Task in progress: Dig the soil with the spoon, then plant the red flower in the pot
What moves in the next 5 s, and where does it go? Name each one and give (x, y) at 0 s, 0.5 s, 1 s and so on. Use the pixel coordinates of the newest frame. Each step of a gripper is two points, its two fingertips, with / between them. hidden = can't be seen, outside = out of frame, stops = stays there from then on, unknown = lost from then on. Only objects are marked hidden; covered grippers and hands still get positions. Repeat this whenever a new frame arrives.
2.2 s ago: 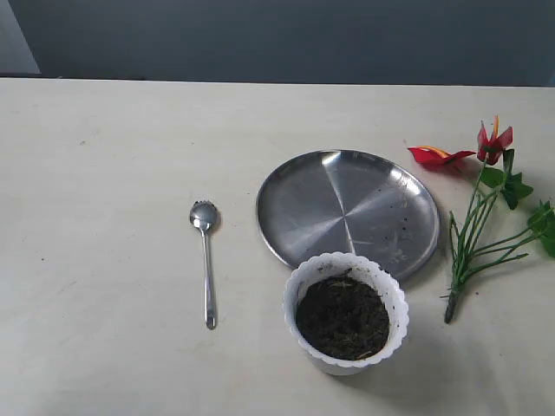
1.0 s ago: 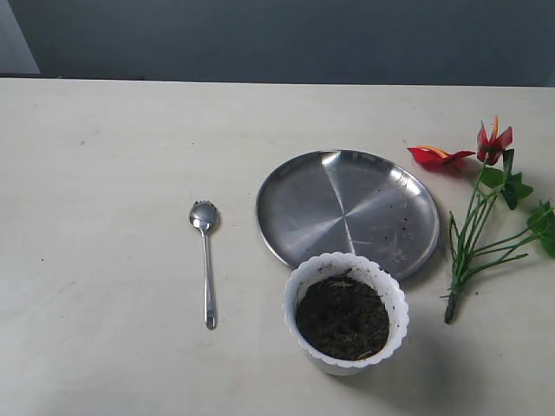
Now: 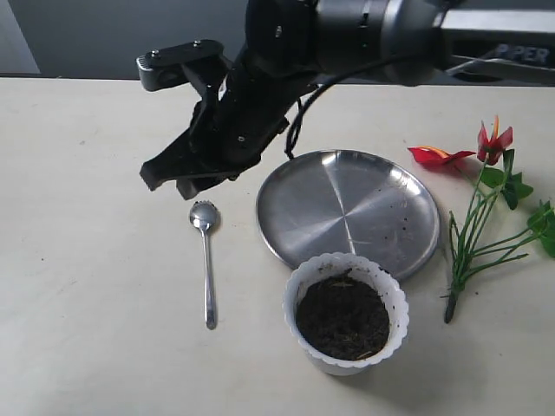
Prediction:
metal spoon: (206, 258) (206, 258) (192, 240) (178, 222) (194, 176) hidden hidden hidden (376, 231) (374, 228) (371, 224)
robot's right gripper: (181, 193)/(210, 179) (192, 248)/(223, 231) (190, 273)/(220, 252) (197, 280)/(199, 278) (188, 184)/(191, 182) (267, 66)/(268, 62) (371, 79)/(371, 75) (436, 172)/(432, 169) (381, 219)/(377, 217) (372, 250)/(368, 248) (364, 225)/(361, 223)

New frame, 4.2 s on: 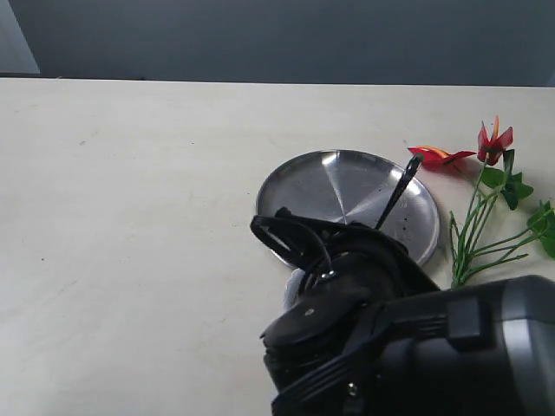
metal spoon: (376, 231) (373, 227) (369, 223) (364, 217) (353, 210) (345, 206) (342, 213) stops
robot's right gripper: (374, 241)/(370, 239) (367, 240)/(363, 238) (369, 247)/(366, 245) (389, 201)/(386, 199) (380, 161)/(381, 157) (344, 211)/(347, 204) (383, 148)/(395, 137) (440, 187)/(495, 182) (412, 212)/(462, 220) (434, 219)/(483, 230) (426, 242)/(473, 252)

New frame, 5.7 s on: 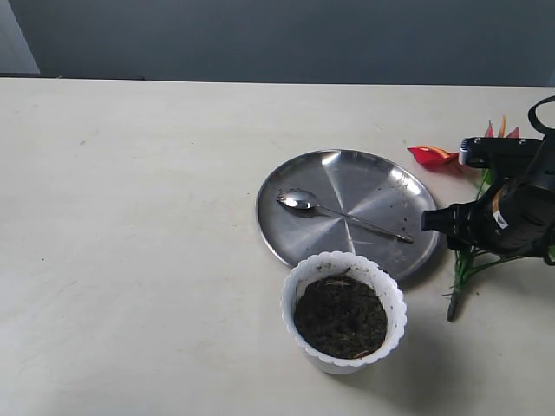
red flower with green stems and leaves: (491, 207) (492, 208) (493, 209) (494, 87) (545, 52) (525, 69) (412, 95) (300, 121) (227, 167) (227, 180) (228, 190)
robot's right gripper: (454, 241)/(504, 245) (455, 242)/(503, 245) (470, 252)/(488, 253) (495, 150)/(500, 151) (552, 71)/outside (526, 136)/(531, 134) (421, 183)/(424, 181) (365, 223)/(368, 219) (319, 258)/(321, 255) (320, 268)/(323, 265) (318, 271)/(321, 268)

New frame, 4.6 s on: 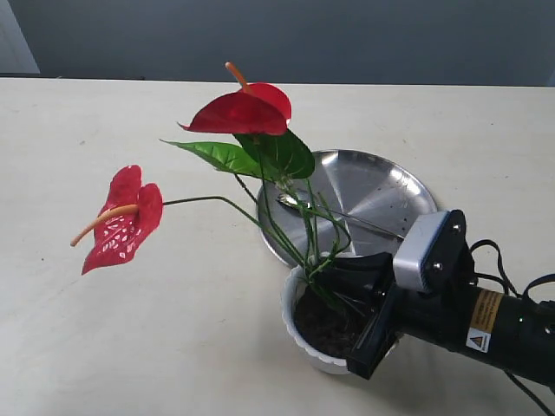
red flower with green stems and leaves: (227, 182) (228, 192) (229, 202) stops
robot's right gripper: (320, 269)/(322, 266) (318, 270)/(321, 268) (318, 271)/(320, 268) (315, 291)/(328, 274) (317, 283)/(332, 267) (363, 202)/(367, 200) (495, 72)/(495, 72) outside outside outside outside

